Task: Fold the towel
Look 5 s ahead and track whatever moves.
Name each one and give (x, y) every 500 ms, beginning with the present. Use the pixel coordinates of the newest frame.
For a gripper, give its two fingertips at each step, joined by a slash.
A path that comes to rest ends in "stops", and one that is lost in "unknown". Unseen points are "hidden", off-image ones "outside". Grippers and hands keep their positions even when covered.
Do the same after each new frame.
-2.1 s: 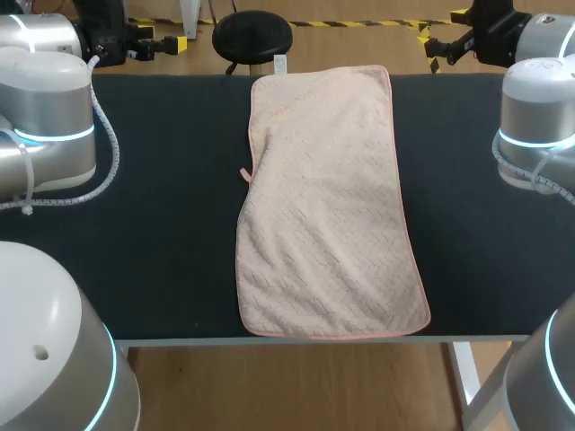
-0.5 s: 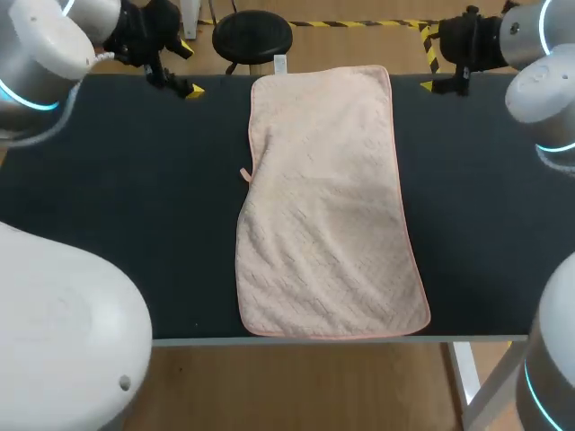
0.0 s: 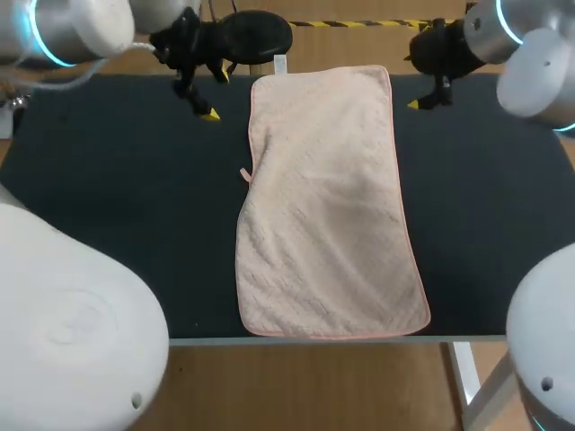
pink towel: (328, 205) (328, 205) (328, 205) (328, 205) (328, 205) (328, 205) (328, 205) (328, 204) (322, 166) (308, 90) (300, 50)
robot's left gripper: (226, 83)/(218, 116) (245, 105)/(239, 134) (264, 141)/(258, 168) (268, 152)/(264, 177) (267, 152)/(264, 178) (267, 158)/(264, 183) (267, 167)/(266, 173) (265, 168)/(265, 168) (249, 100)/(249, 100) outside outside
robot's right gripper: (410, 104)/(405, 64) (405, 141)/(397, 106) (399, 159)/(392, 129) (393, 173)/(386, 144) (391, 182)/(385, 156) (387, 187)/(380, 162) (390, 177)/(387, 168) (391, 161)/(391, 161) (390, 100)/(390, 100) outside outside

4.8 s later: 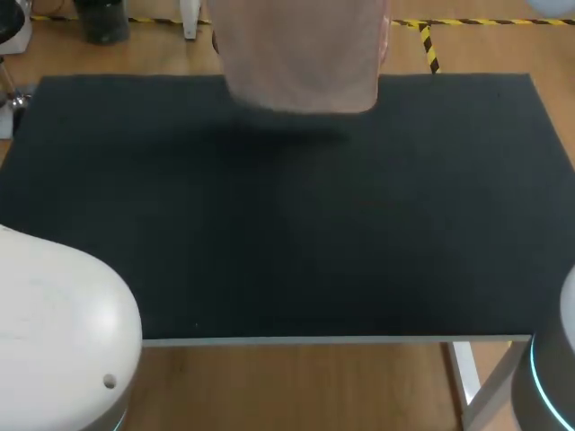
pink towel: (301, 31) (298, 77) (295, 123) (298, 163) (296, 164) (292, 167) stops
robot's left gripper: outside (223, 26)/(223, 26) (216, 97)/(216, 97) (227, 138)/(227, 138) (225, 127)/(225, 127) (230, 114)/(227, 124) (214, 113)/(203, 135) (200, 99)/(196, 126) (197, 101)/(198, 132) stops
robot's right gripper: outside (392, 33)/(392, 32) (396, 88)/(396, 87) (390, 135)/(390, 134) (378, 126)/(378, 126) (375, 123)/(369, 101) (392, 123)/(380, 86) (403, 127)/(387, 89) (409, 126)/(394, 87) (394, 128)/(397, 91) (389, 120)/(405, 93)

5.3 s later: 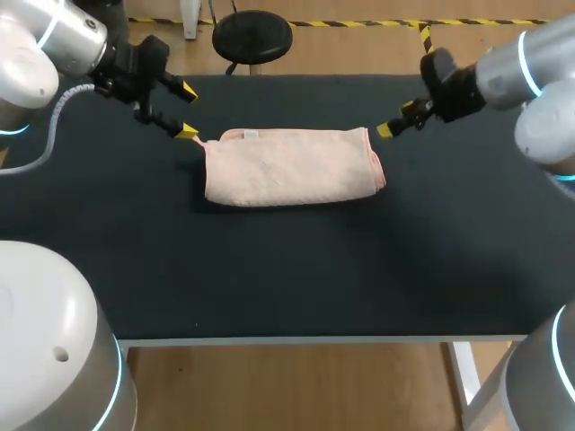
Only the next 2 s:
robot's right gripper: (380, 129)/(399, 112) (373, 149)/(394, 150) (366, 150)/(385, 168) (354, 154)/(373, 173) (340, 155)/(358, 174)

